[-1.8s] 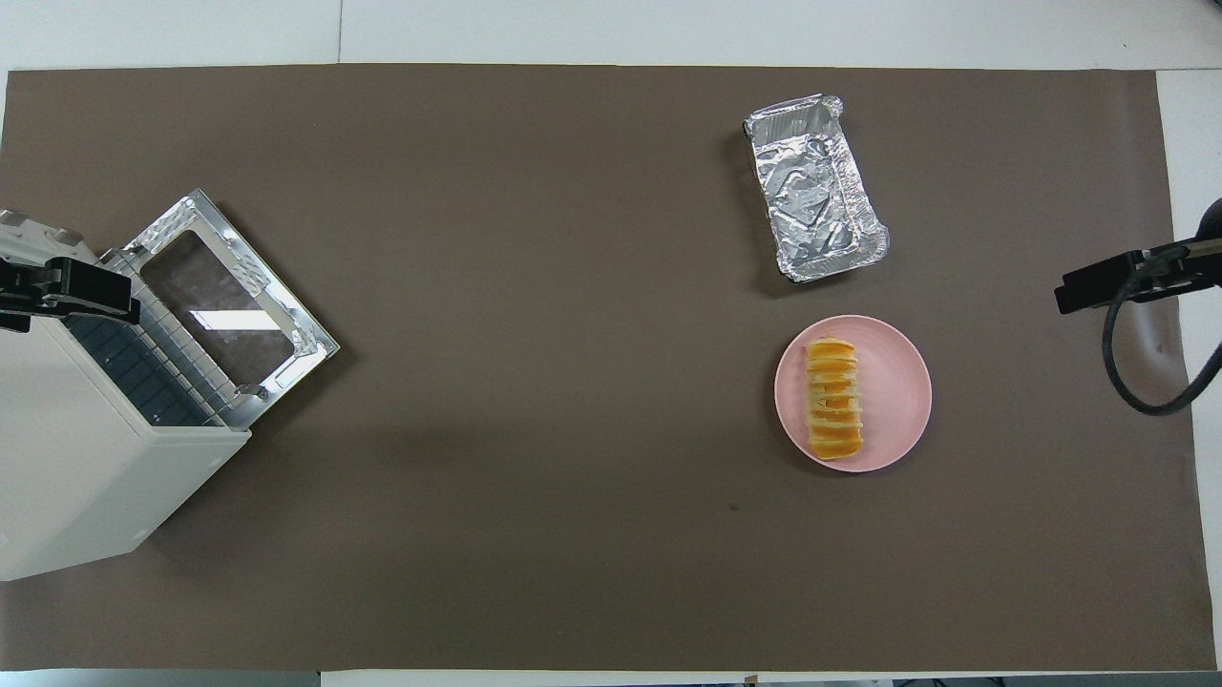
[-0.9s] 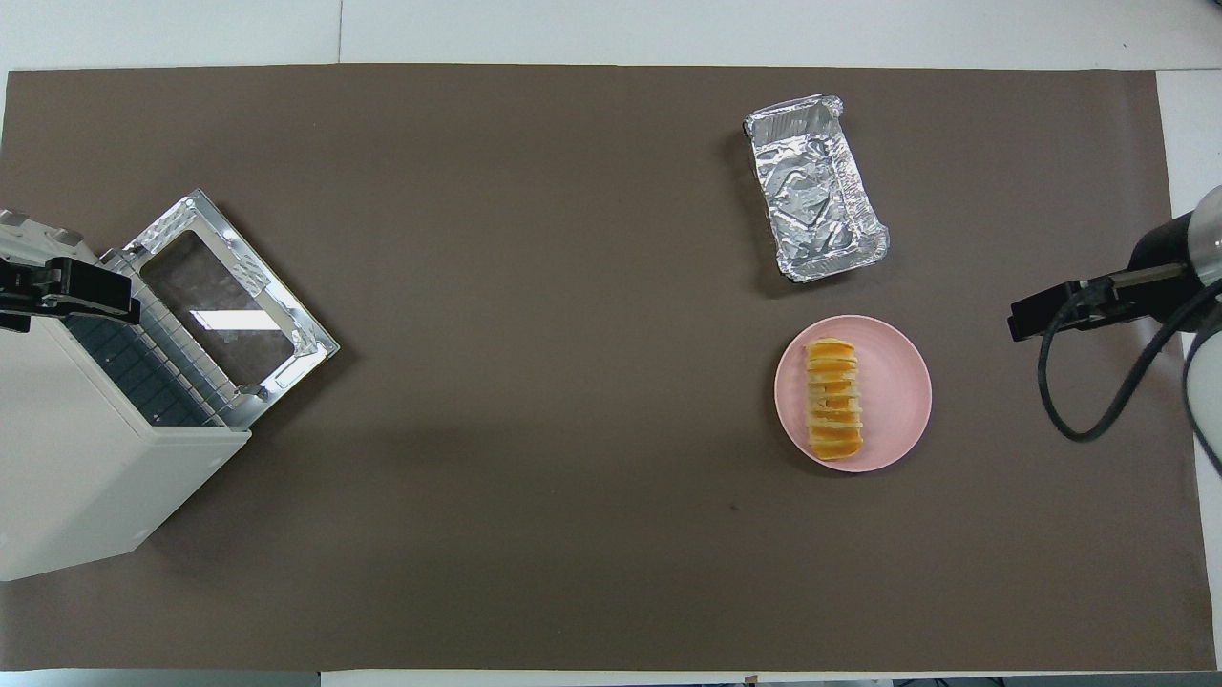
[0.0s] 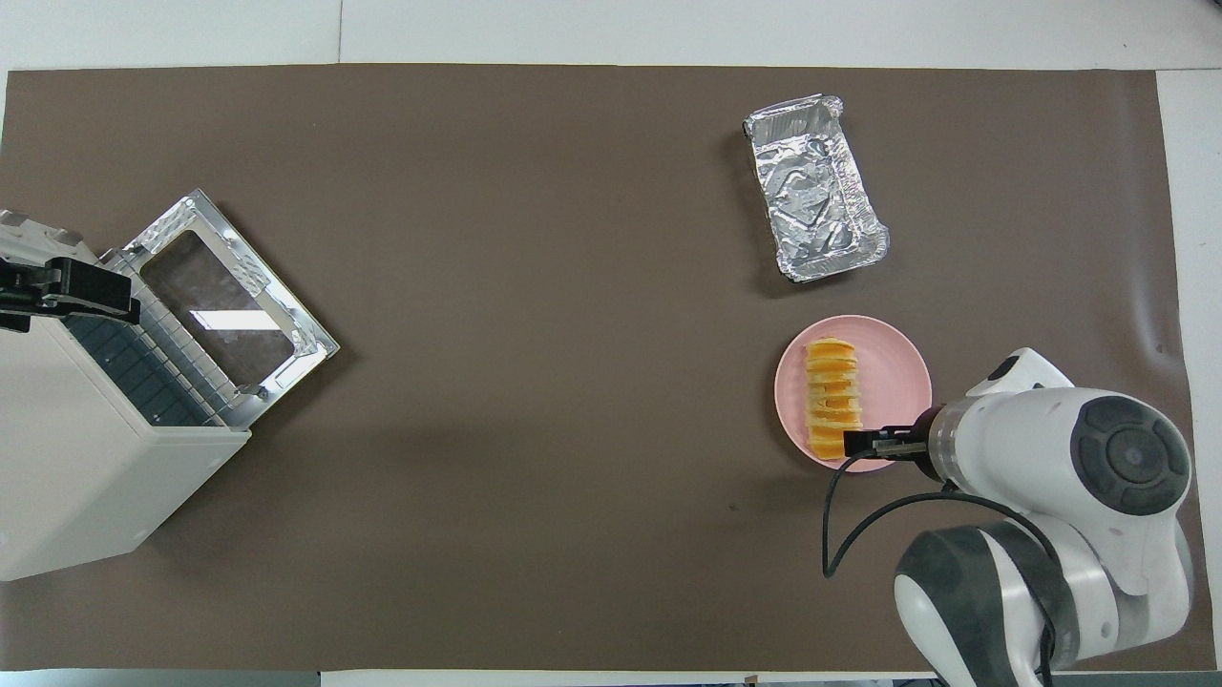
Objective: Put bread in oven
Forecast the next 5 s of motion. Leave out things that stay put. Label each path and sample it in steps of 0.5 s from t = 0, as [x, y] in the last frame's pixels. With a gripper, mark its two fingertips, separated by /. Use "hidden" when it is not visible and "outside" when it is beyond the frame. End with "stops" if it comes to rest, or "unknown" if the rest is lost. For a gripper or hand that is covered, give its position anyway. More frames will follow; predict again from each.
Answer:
ridged golden bread: [833, 399] [833, 399] [833, 399] [835, 395] [836, 371] [848, 301] [835, 222] [816, 190] [810, 195] stops
robot's right gripper: [936, 438]/[859, 440] [897, 427]/[827, 428] [877, 415]/[810, 417] [853, 408]/[824, 408] [840, 382]/[832, 382] [859, 294]/[849, 294] [854, 212]/[846, 212] [817, 200]/[809, 201] [818, 204]/[800, 207] [856, 186]/[803, 196] [892, 167]/[843, 180]

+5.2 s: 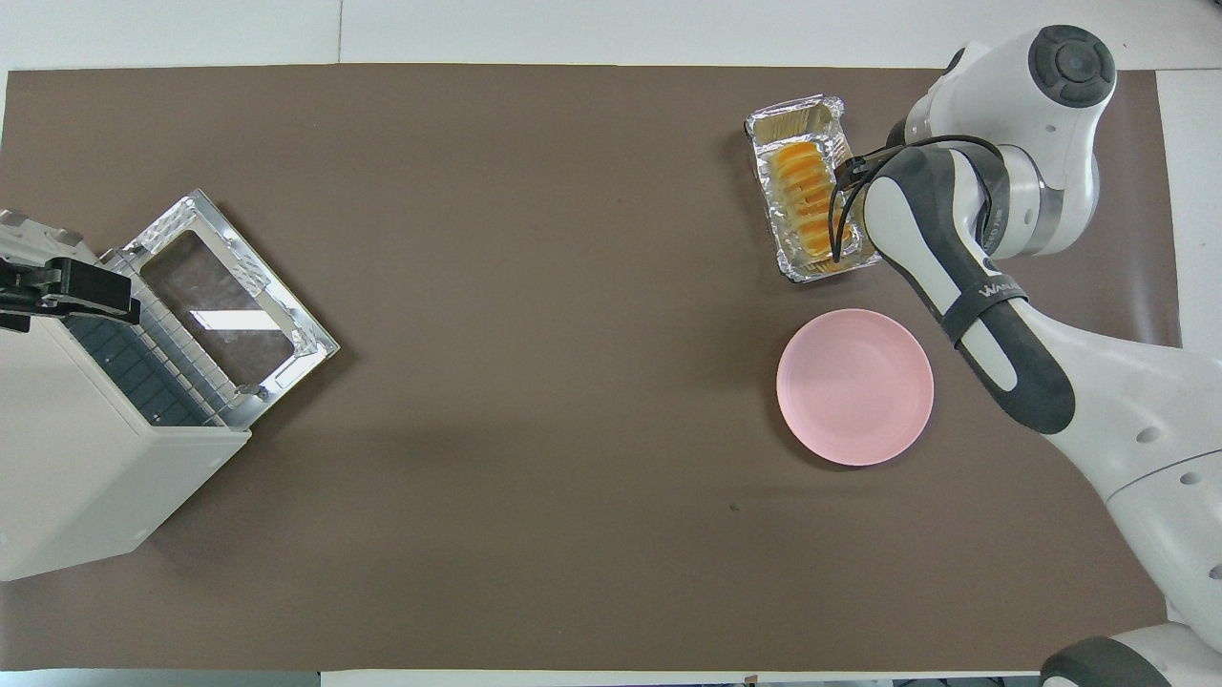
ridged golden bread: [810, 198] [815, 197] [817, 202] [729, 215] [567, 294] [509, 339] [517, 350] stops
aluminium foil tray: [815, 189] [821, 189] [817, 195] [722, 204] [555, 284] [499, 332] [509, 345] stops
robot's right gripper: [893, 169]/[846, 182] [866, 185]/[850, 189] [860, 190]/[858, 191] [763, 206]/[761, 206] [564, 303]/[562, 303] [552, 330]/[550, 330] [566, 343]/[547, 343] [669, 297]/[594, 287] [859, 223]/[779, 229] [991, 242]/[903, 258] [1135, 305]/[1033, 314]

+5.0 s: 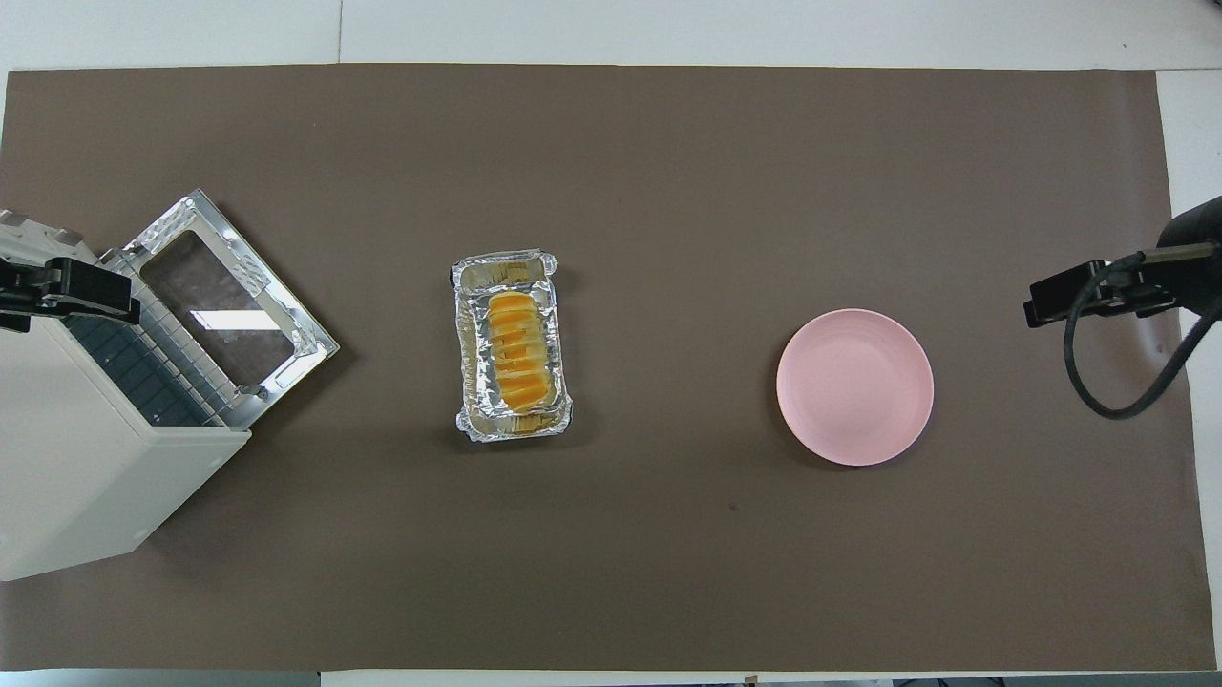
ridged golden bread: [519, 351] [519, 351] [519, 351] [519, 351] [519, 351] [519, 351] [519, 351] [519, 351] [508, 344] [439, 310] [315, 278]
aluminium foil tray: [512, 345] [512, 345] [512, 345] [512, 345] [512, 345] [512, 345] [512, 345] [512, 345] [499, 339] [428, 306] [301, 279]
robot's left gripper: [127, 311]/[23, 319] [130, 311]/[26, 319] [232, 305]/[129, 303] [443, 303]/[350, 304] [599, 310]/[524, 314] [597, 334]/[532, 339] [586, 339]/[530, 342] [579, 340]/[539, 342] [553, 338]/[551, 338] [494, 293]/[493, 293] [348, 244]/[346, 245]

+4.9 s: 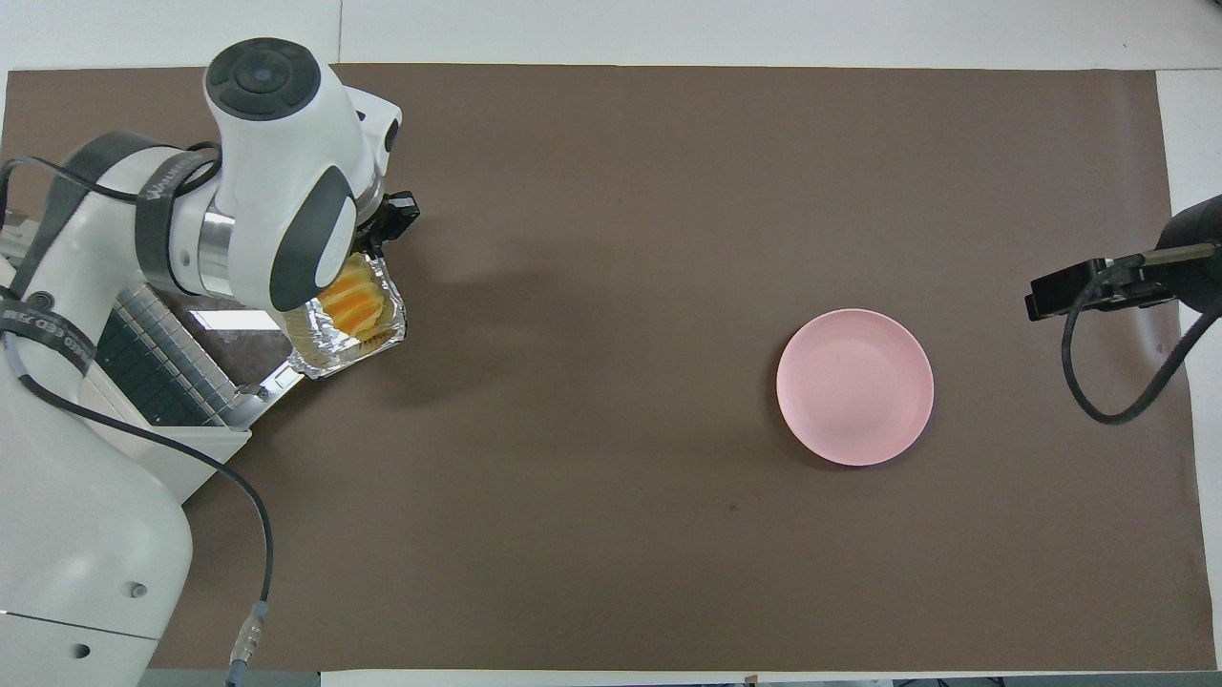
ridged golden bread: [334, 279] [216, 275] [191, 279] [188, 279] [183, 279] [181, 280] [173, 284] [168, 296] [166, 309] [154, 327] [139, 347]
aluminium foil tray: [321, 279] [201, 279] [178, 290] [174, 290] [168, 290] [164, 291] [157, 295] [153, 307] [151, 318] [141, 328] [128, 337]
robot's left gripper: [372, 248]/[370, 249] [241, 239]/[240, 239] [207, 238]/[205, 239] [204, 238]/[202, 238] [201, 236]/[199, 237] [195, 236]/[193, 237] [194, 235]/[192, 236] [195, 261]/[194, 261] [189, 271]/[188, 272] [177, 291]/[176, 292] [159, 305]/[158, 306]

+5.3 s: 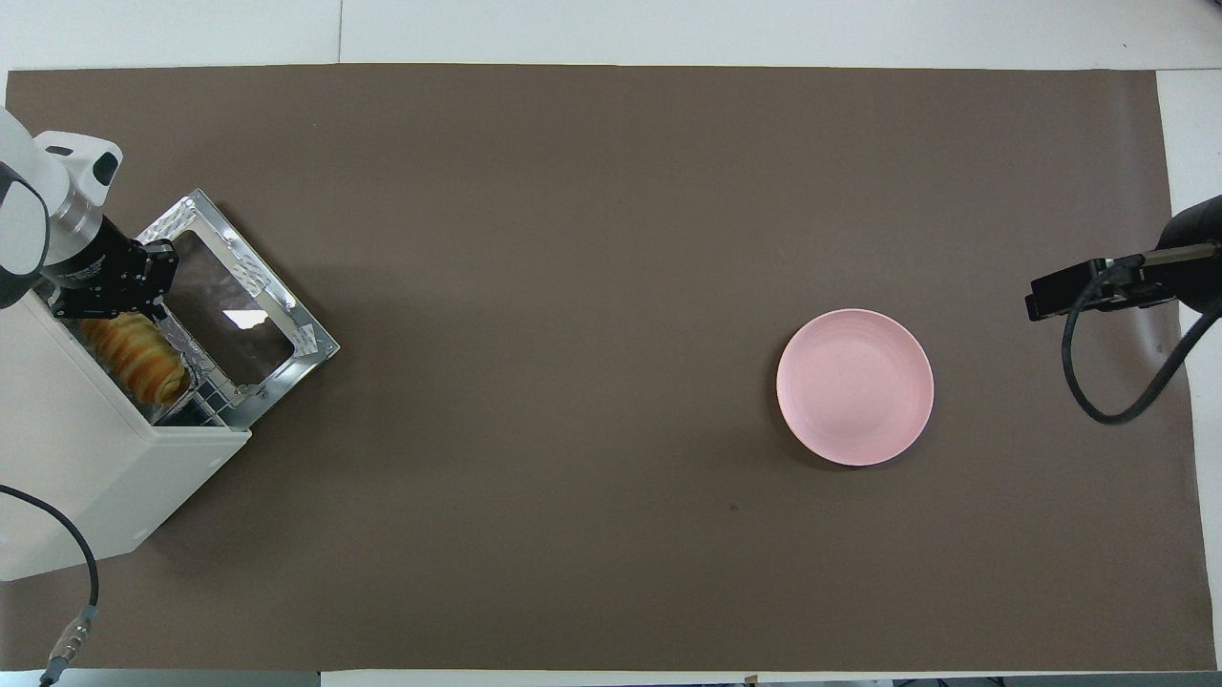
robot's left gripper: [154, 314]/[153, 315] [167, 308]/[129, 325] [173, 281]/[91, 317] [140, 251]/[52, 290] [43, 242]/outside [15, 277]/outside [11, 277]/outside [12, 276]/outside [56, 278]/outside [97, 295]/outside [154, 315]/[52, 318]

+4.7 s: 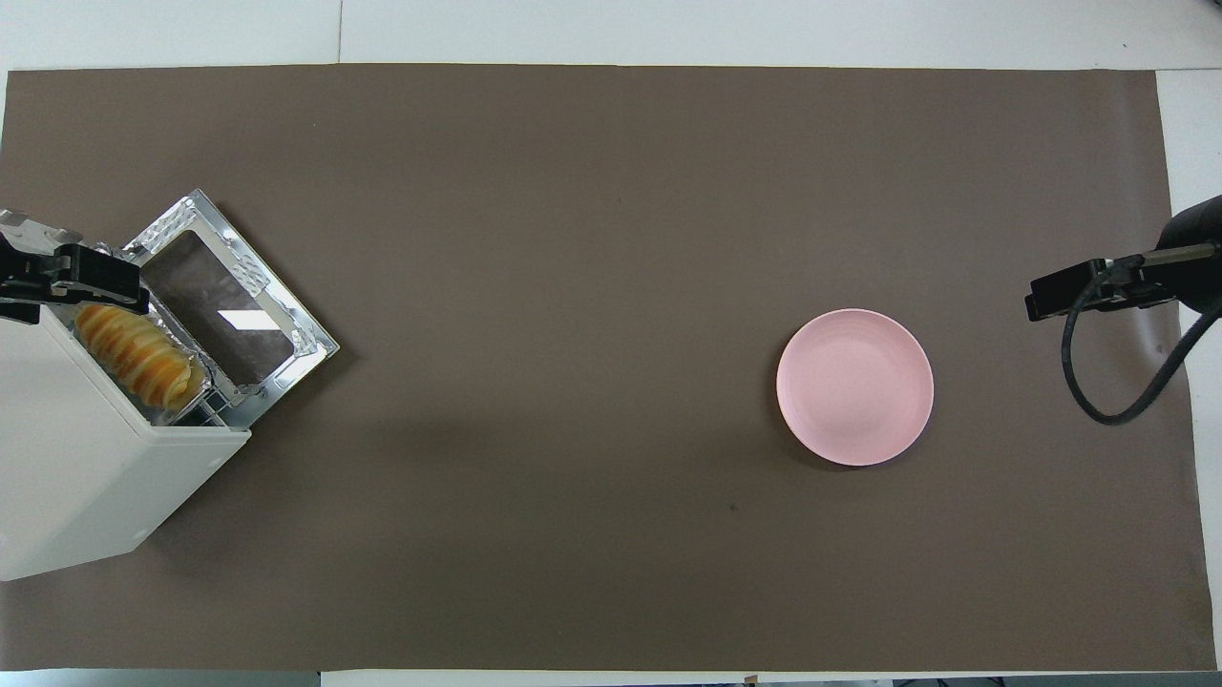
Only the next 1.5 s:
robot's left gripper: [139, 301]/[35, 311] [154, 315]/[53, 318] [150, 307]/[49, 318] [158, 311]/[59, 322]

